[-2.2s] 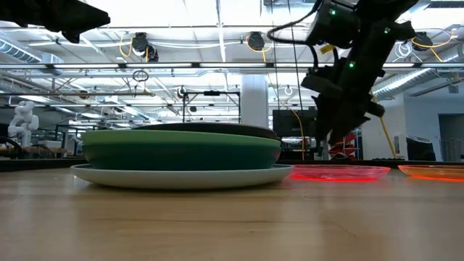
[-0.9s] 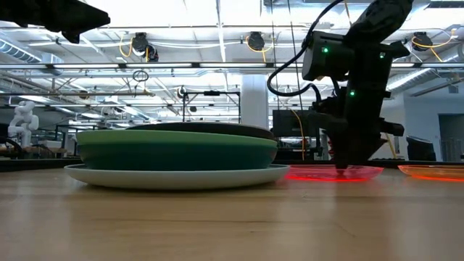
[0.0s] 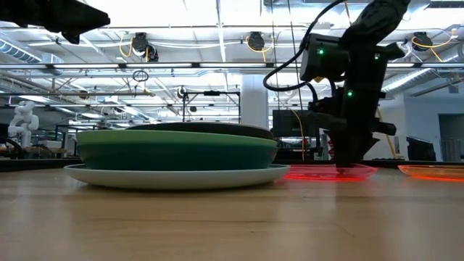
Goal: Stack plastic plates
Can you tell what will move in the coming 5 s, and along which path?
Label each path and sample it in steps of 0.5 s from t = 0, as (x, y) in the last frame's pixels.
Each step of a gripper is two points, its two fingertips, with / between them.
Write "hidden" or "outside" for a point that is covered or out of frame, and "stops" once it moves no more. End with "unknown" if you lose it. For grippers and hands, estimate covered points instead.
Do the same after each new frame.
robot's left gripper: (111, 21)/(108, 17) (110, 23)/(108, 19) (110, 23)/(108, 19) (110, 23)/(108, 19) (110, 24)/(108, 20) (110, 23)/(108, 19) (110, 24)/(108, 20) (110, 26)/(108, 22) (110, 26)/(108, 22) (109, 32)/(107, 27) (109, 32)/(107, 28)
robot's right gripper: (343, 173)/(347, 173) (341, 165)/(345, 165) (328, 126)/(332, 127) (292, 100)/(296, 102) (281, 98)/(284, 99) (290, 112)/(293, 113) (286, 97)/(287, 97) (289, 89)/(289, 89) (289, 76)/(289, 76) (306, 133)/(306, 133) (316, 137)/(316, 137)

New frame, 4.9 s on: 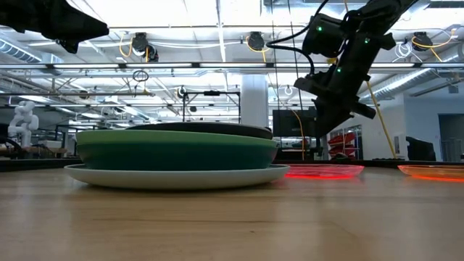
robot's right gripper: (317, 138)/(317, 138) (316, 137)/(316, 137) (311, 132)/(311, 132) (312, 131)/(312, 131) (312, 130)/(312, 131) (312, 130)/(312, 130) (339, 153)/(339, 153) (339, 154)/(349, 155) (334, 153)/(350, 155) (331, 152)/(347, 154) (325, 148)/(339, 150)

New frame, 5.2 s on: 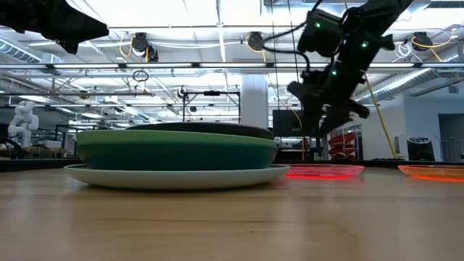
robot's right gripper: (303, 136)/(317, 139) (275, 94)/(286, 97) (286, 85)/(287, 85) (277, 98)/(277, 98) (285, 129)/(285, 129) (285, 132)/(285, 132) (285, 132)/(285, 132) (281, 134)/(285, 135) (292, 131)/(309, 142) (339, 147)/(358, 150) (331, 166)/(349, 168)

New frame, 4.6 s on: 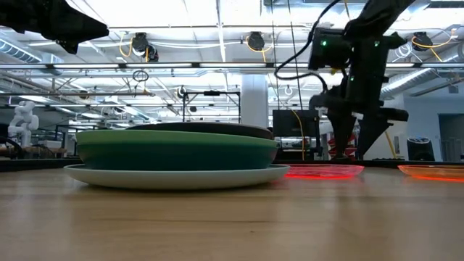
translucent pink plate: (319, 171) (319, 171) (319, 171) (319, 171) (319, 171) (318, 171) (318, 170) (315, 170) (312, 170) (295, 138) (252, 100)
robot's right gripper: (340, 152)/(359, 155) (329, 165)/(348, 167) (332, 165)/(344, 167) (334, 165)/(341, 166) (334, 165)/(341, 165) (333, 166)/(343, 167) (335, 174)/(345, 174) (339, 171)/(340, 171) (336, 164)/(336, 164) (324, 125)/(324, 125) (286, 93)/(287, 93)

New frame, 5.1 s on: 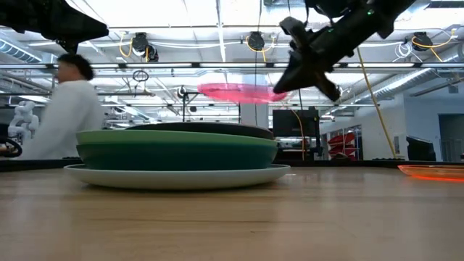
translucent pink plate: (242, 93) (215, 95) hidden hidden hidden hidden hidden hidden hidden hidden hidden
robot's right gripper: (276, 93)/(276, 93) (246, 106)/(248, 110) (238, 92)/(244, 103) (206, 82)/(208, 85) (196, 128)/(196, 128) (190, 131)/(190, 131) (178, 138)/(178, 138) (194, 128)/(194, 128) (289, 100)/(289, 100) (379, 138)/(379, 138) (406, 161)/(421, 159)

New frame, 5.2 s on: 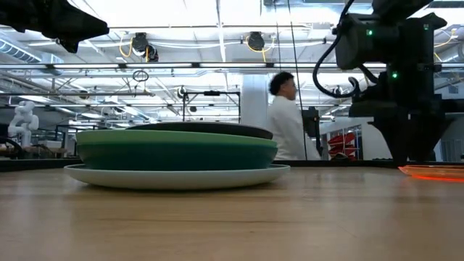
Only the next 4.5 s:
translucent orange plate: (448, 173) (449, 173) (434, 170) (353, 145) (234, 97) (208, 102) hidden hidden hidden hidden
robot's right gripper: (403, 164)/(422, 161) (405, 177)/(416, 174) (399, 175)/(400, 175) (323, 130)/(323, 130) (229, 69)/(229, 70) (191, 79)/(191, 79) (187, 75)/(192, 81) (203, 66)/(213, 78) (271, 75)/(284, 84) (366, 70)/(381, 72)

